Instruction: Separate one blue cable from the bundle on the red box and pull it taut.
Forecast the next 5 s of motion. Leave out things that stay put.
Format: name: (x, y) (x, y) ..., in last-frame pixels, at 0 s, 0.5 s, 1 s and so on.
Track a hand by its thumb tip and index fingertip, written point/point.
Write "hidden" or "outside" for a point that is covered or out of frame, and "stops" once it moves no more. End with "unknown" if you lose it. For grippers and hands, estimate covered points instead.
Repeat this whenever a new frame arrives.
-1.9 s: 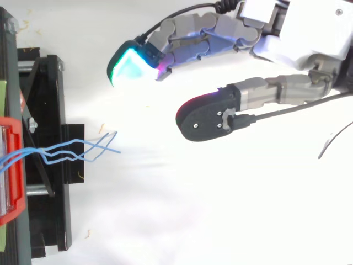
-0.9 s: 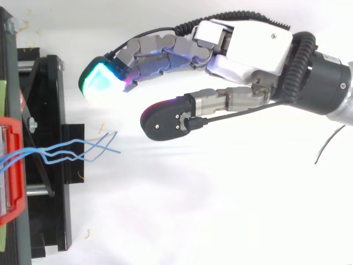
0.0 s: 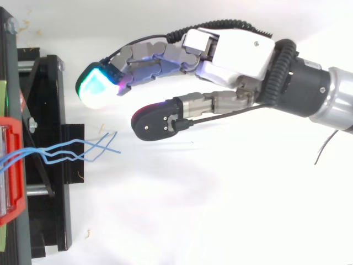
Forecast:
blue cable: (60, 146) (60, 146) (60, 146) (60, 147) (62, 150) (65, 155) (70, 159) (79, 159) (78, 175) (72, 200) (72, 207)
blue cable bundle: (58, 156) (58, 156) (58, 156) (59, 156) (59, 160) (61, 164) (64, 168) (68, 169) (65, 186) (58, 211) (60, 214)
five-fingered robot hand: (132, 116)/(91, 103) (103, 119)/(68, 107) (87, 142)/(52, 130) (81, 170)/(46, 155) (77, 181)/(43, 166) (73, 187)/(44, 171) (71, 195)/(47, 176) (78, 199)/(56, 176) (73, 206)/(51, 193) (63, 218)/(39, 218) (67, 226)/(46, 223)

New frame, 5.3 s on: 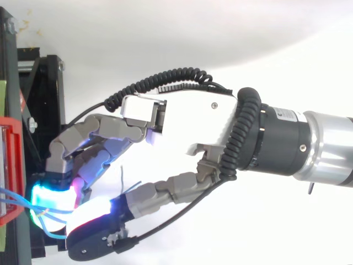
blue cable: (72, 211) (56, 210) (56, 209) (58, 206) (60, 203) (62, 199) (65, 195) (69, 192) (73, 189) (78, 181) (75, 173)
blue cable bundle: (62, 216) (49, 210) (49, 206) (48, 201) (46, 197) (45, 192) (46, 189) (48, 188) (51, 187) (53, 182) (53, 178)
five-fingered robot hand: (70, 230)/(51, 226) (74, 227)/(62, 222) (80, 224)/(73, 217) (88, 221)/(83, 213) (98, 217)/(93, 208) (108, 213)/(104, 203) (116, 209)/(114, 200) (123, 207)/(124, 198) (131, 205)/(133, 196) (139, 195)/(142, 186) (130, 187)/(132, 179)

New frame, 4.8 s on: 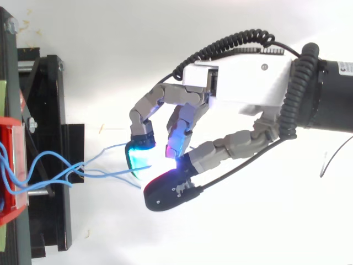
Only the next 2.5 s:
blue cable: (80, 173) (68, 172) stops
five-fingered robot hand: (144, 187)/(148, 178) (109, 187)/(108, 181) (106, 192)/(105, 184) stops

